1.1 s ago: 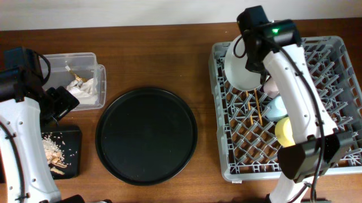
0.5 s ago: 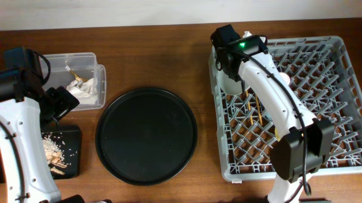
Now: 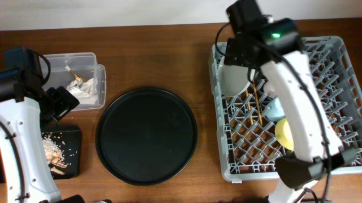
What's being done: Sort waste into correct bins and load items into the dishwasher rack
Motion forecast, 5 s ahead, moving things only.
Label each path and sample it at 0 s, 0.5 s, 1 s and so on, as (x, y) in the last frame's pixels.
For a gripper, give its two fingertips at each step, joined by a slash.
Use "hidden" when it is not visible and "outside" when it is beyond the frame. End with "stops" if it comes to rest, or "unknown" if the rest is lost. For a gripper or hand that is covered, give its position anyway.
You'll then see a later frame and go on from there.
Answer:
grey plate: (236, 70) (236, 70) (228, 69) (228, 64) stops
robot's right gripper: (235, 56)/(266, 60) (275, 62)/(275, 62) (246, 68)/(246, 68) (263, 84)/(263, 84) (236, 150)/(267, 149) (232, 148)/(262, 148) (229, 137)/(254, 129) (247, 124)/(275, 116) (243, 127)/(271, 119) (250, 124)/(279, 120) (251, 124)/(280, 120)

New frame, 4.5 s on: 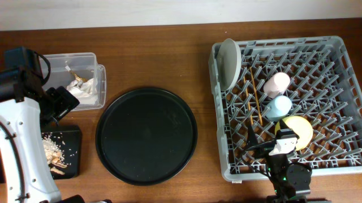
robot's left gripper: (42, 133)/(70, 109) (42, 133)/(70, 109) (42, 133)/(70, 109) (58, 131)/(85, 111) (93, 144)/(119, 132) (99, 137)/(125, 130) (91, 131)/(121, 127) stops

